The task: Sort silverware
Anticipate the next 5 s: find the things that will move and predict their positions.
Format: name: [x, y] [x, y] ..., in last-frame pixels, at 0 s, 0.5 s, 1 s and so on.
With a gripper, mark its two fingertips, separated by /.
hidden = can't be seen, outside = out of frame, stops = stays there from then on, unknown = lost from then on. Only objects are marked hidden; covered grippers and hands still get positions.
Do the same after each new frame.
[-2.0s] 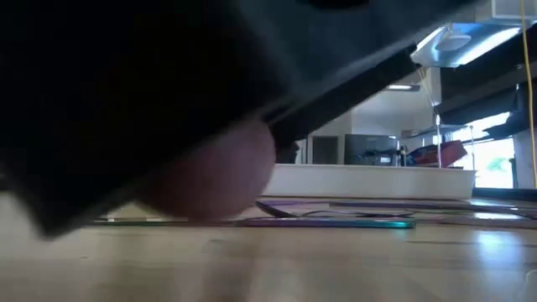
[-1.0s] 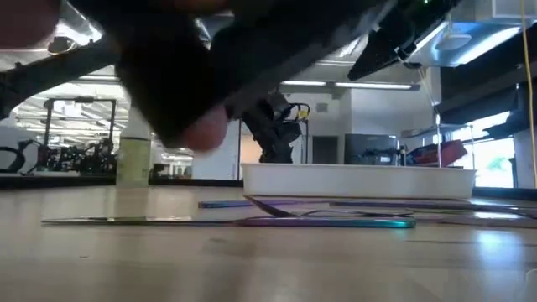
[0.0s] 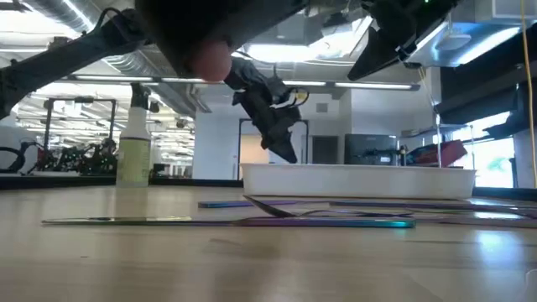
iridescent spoon: [326, 211] [326, 211] [326, 211] [326, 211] [326, 211] [317, 210] [279, 165] [282, 88] [285, 84] stops
left gripper: [296, 163]/[292, 163] [291, 121]/[287, 127] [263, 89]/[259, 96] [204, 97]/[198, 101] [159, 128]/[151, 132] [145, 148]/[139, 155] [172, 149]/[166, 156] [222, 109]/[220, 126] [266, 94]/[260, 110] [281, 89]/[281, 119] [291, 74]/[282, 112]
right gripper: [348, 76]/[352, 80] [354, 64]/[359, 68] [344, 68]/[349, 73] [308, 124]/[316, 131] [299, 185]/[310, 196] [306, 208]/[313, 216] [257, 162]/[263, 169] [280, 83]/[284, 90] [283, 80]/[287, 85] stops

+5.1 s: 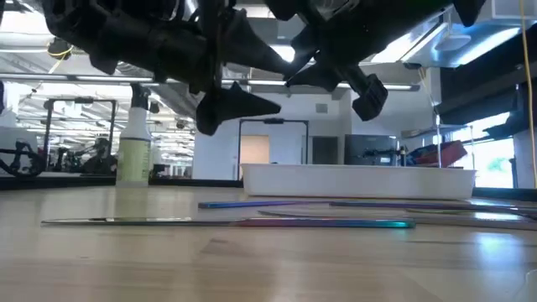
iridescent spoon: [287, 83] [288, 83] [289, 83] [290, 83] [296, 79] [300, 107] [300, 138] hidden hidden hidden hidden
left gripper: [293, 70]/[281, 109] [302, 85]/[294, 122] [300, 101]/[297, 112] [298, 108]/[295, 115] [300, 99]/[297, 104] [290, 122]/[287, 127] [278, 155]/[274, 157] [271, 173]/[265, 174] [299, 145]/[292, 151] [368, 33]/[358, 41] [341, 70]/[336, 91]
right gripper: [284, 79]/[287, 85] [285, 79]/[288, 85] [286, 81]/[289, 86] [288, 80]/[291, 85] [330, 59]/[345, 67] [370, 60]/[387, 65] [386, 67]/[402, 68] [396, 75]/[410, 76] [431, 110]/[442, 117] [500, 151]/[511, 164] [513, 191]/[526, 203]

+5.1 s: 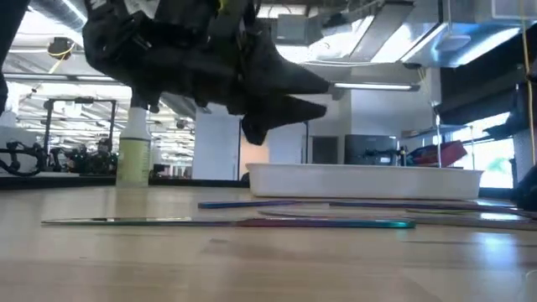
iridescent spoon: [503, 208] [452, 200] [400, 192] [357, 151] hidden hidden hidden hidden hidden hidden hidden
iridescent fork: [436, 207] [437, 206] [438, 204] [440, 203] [442, 204] [442, 206] [442, 208] [442, 208] [437, 207] [413, 203] [351, 75]
left gripper: [330, 86]/[326, 110] [328, 93]/[324, 116] [326, 99]/[323, 121] [325, 102]/[322, 124] [317, 109]/[313, 130] [303, 120]/[300, 140] [290, 132]/[288, 150] [280, 147]/[280, 164] [272, 157]/[274, 174] stops
right gripper: [513, 199]/[526, 211] [462, 193]/[474, 202] [412, 187]/[422, 194] [365, 149]/[371, 154] [340, 142]/[346, 145] [329, 160]/[336, 162] [330, 164]/[337, 166] [385, 138]/[392, 141] [445, 201]/[457, 209] [422, 198]/[428, 203] [346, 75]/[350, 79]

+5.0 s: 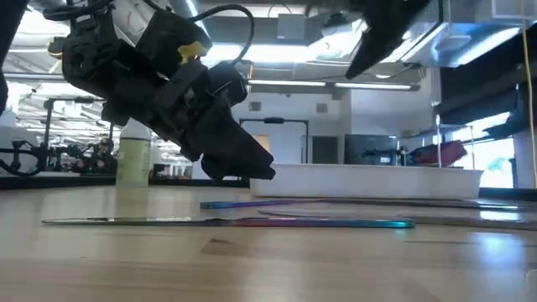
iridescent fork: [351, 75] [312, 118] hidden hidden hidden hidden hidden hidden hidden hidden hidden
large iridescent spoon: hidden hidden hidden hidden hidden hidden hidden hidden hidden [441, 124] [373, 103]
left gripper: [274, 159]/[275, 174] [278, 160]/[274, 166] [276, 164]/[273, 170] [275, 168]/[271, 174] [272, 168]/[268, 175] [268, 170]/[263, 177] [266, 171]/[262, 179] [265, 172]/[261, 180] [264, 176]/[259, 183] [255, 175]/[250, 183] [254, 146]/[249, 156]
right gripper: [346, 75]/[350, 79] [309, 118]/[313, 121] [304, 139]/[308, 141] [299, 159]/[303, 162] [309, 62]/[315, 65] [438, 47]/[470, 57] outside outside outside [430, 120]/[438, 127] [368, 97]/[374, 102]

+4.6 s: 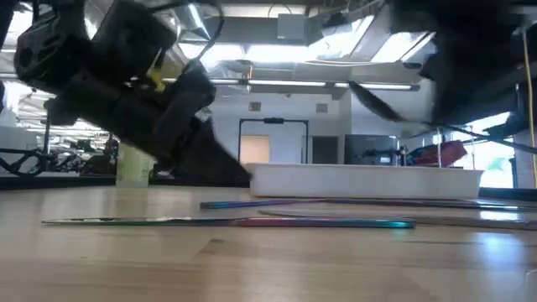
large iridescent spoon: [441, 124] [356, 98] [290, 76] [297, 74] [299, 74] [300, 74] [299, 72] [315, 79] [317, 128] hidden hidden
left gripper: [253, 175]/[248, 183] [254, 139]/[250, 149] [262, 106]/[256, 119] [289, 86]/[279, 104] [303, 87]/[293, 102] [298, 96]/[292, 104] [294, 99]/[289, 105] [297, 108]/[291, 114] [287, 143]/[282, 147] [276, 170]/[270, 171] [273, 167]/[265, 168]
right gripper: [430, 120]/[438, 127] [352, 91]/[358, 96] [291, 67]/[295, 71] [299, 64]/[303, 68] [301, 64]/[305, 67] [302, 63]/[305, 66] [297, 61]/[305, 68] [298, 42]/[321, 52] [327, 42]/[346, 47] [347, 46]/[359, 49] [352, 57]/[363, 60]

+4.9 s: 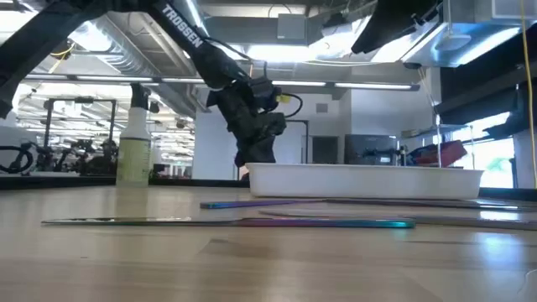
iridescent knife: [270, 203] [270, 203] [270, 203] [270, 203] [270, 203] [270, 203] [270, 203] [269, 203] [260, 204] [248, 204] [248, 204]
left gripper: [271, 179]/[263, 179] [280, 112]/[274, 119] [258, 74]/[256, 85] [250, 124]/[246, 133] [250, 133]/[244, 144] [252, 138]/[244, 150] [225, 158]/[218, 169] [196, 174]/[188, 185] [170, 181]/[163, 192] [160, 180]/[154, 190] [167, 170]/[161, 180]
right gripper: [352, 50]/[363, 53] [357, 88]/[364, 96] [305, 83]/[314, 98] [289, 114]/[294, 130] [261, 167]/[276, 178] [266, 195]/[287, 206] [270, 197]/[289, 206] [272, 199]/[285, 205] [257, 190]/[264, 194] [234, 177]/[240, 183] [236, 186]/[243, 193]

